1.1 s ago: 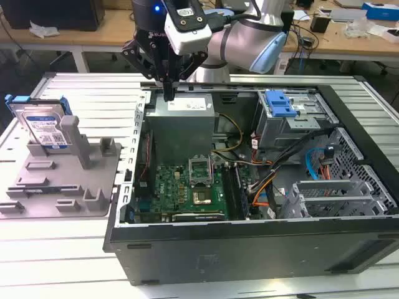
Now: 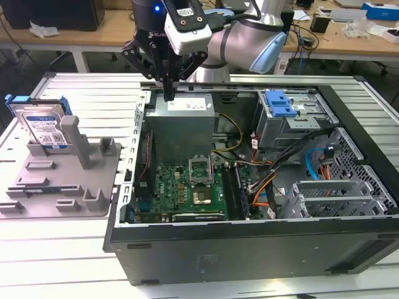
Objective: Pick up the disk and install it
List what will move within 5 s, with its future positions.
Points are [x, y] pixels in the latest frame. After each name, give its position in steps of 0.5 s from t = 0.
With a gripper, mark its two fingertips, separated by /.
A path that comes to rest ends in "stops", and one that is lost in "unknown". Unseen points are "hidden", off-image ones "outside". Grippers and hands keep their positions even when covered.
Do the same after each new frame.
gripper: [170, 99]/[169, 99] [154, 97]/[154, 97] [137, 95]/[137, 95] [118, 92]/[118, 92] [100, 90]/[100, 90] [85, 89]/[85, 89] [72, 87]/[72, 87] [64, 86]/[63, 86] [58, 84]/[57, 84] [51, 83]/[51, 83] [47, 82]/[47, 82]

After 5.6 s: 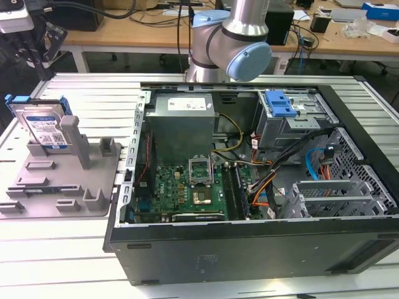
gripper: [47, 82]/[47, 82] [47, 82]/[47, 82] [46, 82]/[46, 82] [46, 82]/[46, 82] [46, 83]/[45, 83] [45, 83]/[45, 83] [47, 83]/[41, 85] [53, 80]/[33, 87] stops

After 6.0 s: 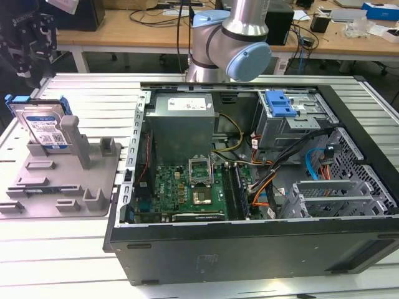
gripper: [48, 80]/[35, 91] [48, 80]/[37, 91] [47, 81]/[38, 92] [47, 81]/[38, 92] [47, 81]/[39, 92] [41, 80]/[33, 92] [35, 80]/[26, 92] [30, 81]/[21, 93] [27, 84]/[19, 95] [27, 87]/[18, 98] [25, 89]/[17, 100]

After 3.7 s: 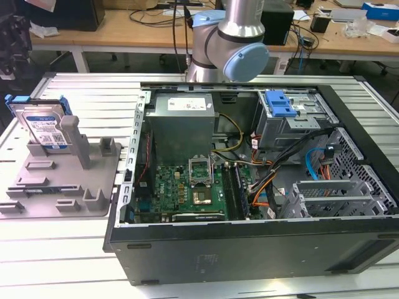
gripper: [28, 82]/[19, 93] [27, 85]/[18, 97] [26, 88]/[17, 99] [25, 89]/[17, 101] [26, 91]/[18, 102] [27, 93]/[19, 104] [27, 96]/[19, 107] [27, 98]/[19, 109] [28, 99]/[20, 111] stops

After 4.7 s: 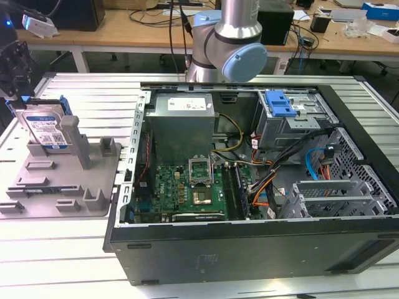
gripper: [29, 101]/[21, 112] [29, 102]/[22, 114] [30, 104]/[22, 115] [30, 105]/[23, 116] [31, 107]/[24, 118] [32, 108]/[25, 119] [32, 109]/[25, 120] [31, 112]/[27, 119] stops

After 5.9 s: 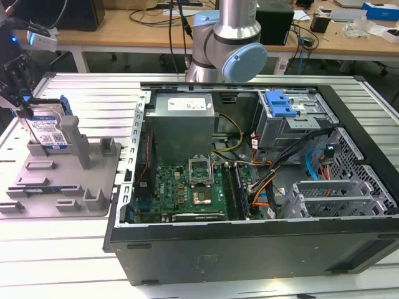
hard drive in blue caddy: [44, 125] [43, 122] [42, 119] [41, 116] [37, 109] [31, 94] [25, 79] [19, 65] [16, 58] [13, 51] [10, 44]
gripper: [32, 113]/[28, 121] [32, 112]/[27, 120] [30, 109]/[25, 117] [27, 105]/[22, 112] [24, 99]/[19, 107] [18, 87]/[12, 95] [6, 66]/outside outside outside outside outside

